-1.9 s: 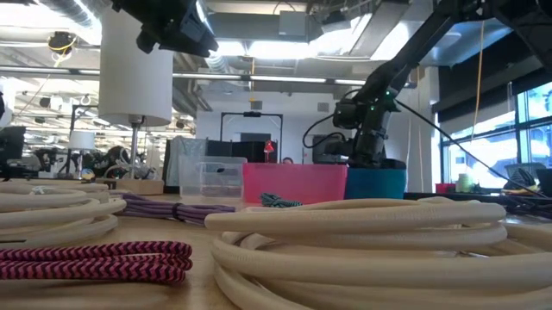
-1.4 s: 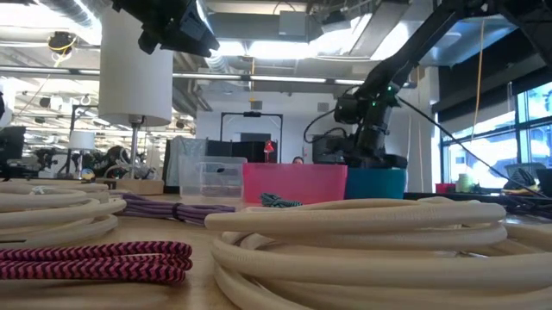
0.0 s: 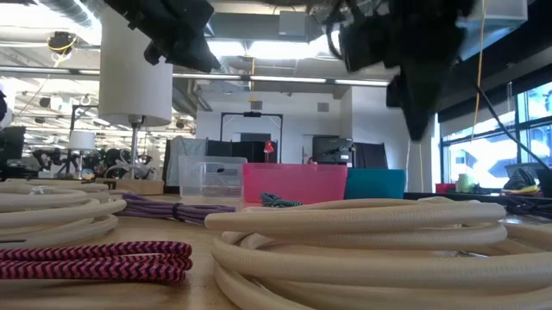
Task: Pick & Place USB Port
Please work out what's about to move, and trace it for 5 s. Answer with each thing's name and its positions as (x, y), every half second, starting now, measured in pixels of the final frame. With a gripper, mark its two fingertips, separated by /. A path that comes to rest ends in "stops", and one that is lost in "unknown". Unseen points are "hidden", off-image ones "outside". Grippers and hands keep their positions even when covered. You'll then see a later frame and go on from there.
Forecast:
beige coiled cable: (392, 257) (392, 257) (392, 257) (395, 236) (396, 223) (386, 233) (384, 169) (361, 106) (319, 107) (307, 127) (296, 159)
pink and black braided cable: (95, 262) (95, 262) (95, 262) (95, 262) (92, 262) (80, 263) (73, 263) stops
robot's left gripper: (211, 71)/(219, 68) (215, 74)/(222, 69) (219, 71)/(224, 68) (220, 71)/(224, 68) (220, 71)/(224, 68) (220, 71)/(224, 68) (220, 71)/(224, 68) (222, 70)/(226, 66) (217, 54)/(221, 49) (214, 51)/(218, 47) (213, 51)/(218, 47)
robot's right gripper: (421, 123)/(415, 142) (420, 132)/(416, 162) (310, 112)/(333, 145) (350, 205)/(370, 229) (364, 230)/(376, 244) (373, 240)/(374, 241) (372, 143)/(372, 143) (349, 82)/(349, 82) (322, 95)/(322, 95) (314, 118)/(314, 118) (303, 154)/(303, 154)

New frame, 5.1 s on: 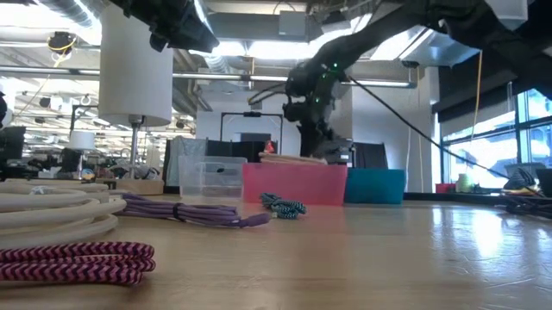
teal and black braided cable: (282, 205) (282, 205) (282, 205) (282, 205) (282, 205) (282, 205) (282, 205) (282, 205) (286, 198) (293, 118) (265, 107)
robot's left gripper: (213, 51)/(218, 47) (213, 52)/(218, 47) (216, 50)/(220, 44) (202, 56)/(207, 47) (193, 90)/(191, 81) (236, 113)/(225, 112) (254, 160)/(237, 165) (277, 191)/(257, 197) (273, 205)/(267, 206) (284, 113)/(284, 113) (262, 110)/(262, 110)
robot's right gripper: (302, 160)/(302, 160) (306, 179)/(306, 179) (304, 179)/(306, 180) (300, 128)/(304, 131) (341, 89)/(346, 93) (357, 83)/(365, 88) (356, 83)/(364, 88) (355, 82)/(362, 87) (355, 82)/(362, 87) (354, 81)/(360, 86) (351, 81)/(358, 85)

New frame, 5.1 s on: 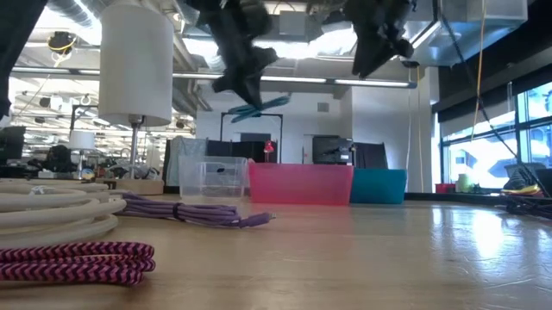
teal and black braided cable: (258, 108) (239, 119) (230, 139) (224, 161) (217, 183) stops
robot's left gripper: (257, 110)/(257, 110) (238, 120)/(239, 119) (226, 140)/(227, 140) (220, 161)/(220, 161) (223, 189)/(224, 189) (221, 184)/(229, 183) (233, 143)/(244, 137) (249, 56)/(256, 44) (229, 35)/(227, 23) (225, 45)/(223, 40) (227, 47)/(225, 43)
robot's right gripper: (354, 76)/(360, 80) (370, 51)/(378, 54) (379, 40)/(387, 42) (380, 40)/(387, 42) (380, 41)/(387, 43) (379, 41)/(387, 44) (379, 41)/(386, 44) (400, 49)/(408, 54) (427, 20)/(436, 31) outside outside

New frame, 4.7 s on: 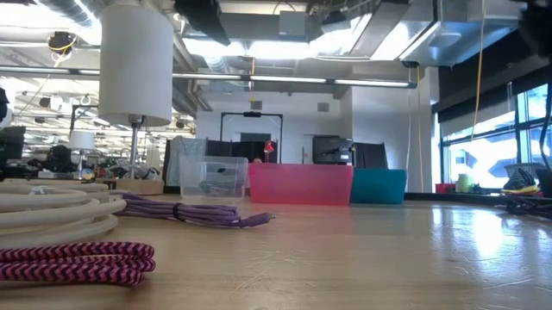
beige coiled cable: hidden hidden hidden hidden (418, 34) (363, 55) (317, 85) (303, 121) (293, 152) (292, 170) hidden
robot's right gripper: outside outside outside outside (457, 72)/(459, 73) (349, 88)/(350, 89) (321, 99)/(322, 100) (305, 134)/(305, 134) (303, 164)/(304, 164) (302, 181)/(303, 181) (300, 171)/(304, 172)

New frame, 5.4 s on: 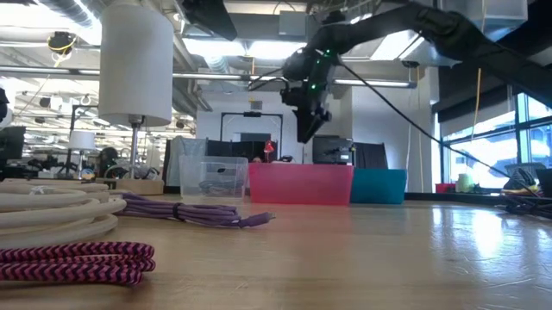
purple bundled cable: (188, 212) (188, 212) (188, 212) (188, 212) (188, 212) (185, 213) (198, 162) (221, 102) (243, 43) (262, 5) (270, 3)
robot's left gripper: (232, 40)/(234, 37) (204, 53)/(202, 46) (141, 75)/(140, 66) (116, 122)/(94, 113) (180, 153)/(156, 148) (168, 214)/(141, 213) (184, 168)/(182, 168) outside outside outside outside
robot's right gripper: (299, 142)/(304, 143) (325, 85)/(329, 91) (334, 39)/(337, 48) (334, 40)/(336, 48) (333, 40)/(336, 48) (334, 40)/(336, 48) (335, 40)/(337, 48) (335, 38)/(337, 46) (314, 23)/(315, 32) outside outside

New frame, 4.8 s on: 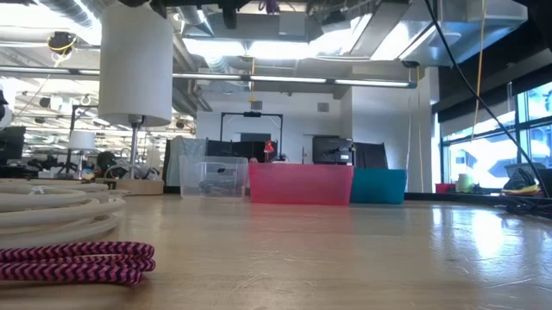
purple bundled cable: (270, 3) hidden hidden hidden (348, 28) (365, 58) (372, 103) hidden hidden hidden hidden
robot's left gripper: outside outside outside (273, 1)/outside (266, 9)/outside stops
robot's right gripper: outside outside outside (288, 9)/(288, 9) (351, 29)/(352, 29) (366, 50)/(367, 50) (360, 106)/(361, 107) (366, 143)/(367, 144) (360, 165)/(361, 165) (361, 190)/(362, 191) (346, 180)/(356, 184)

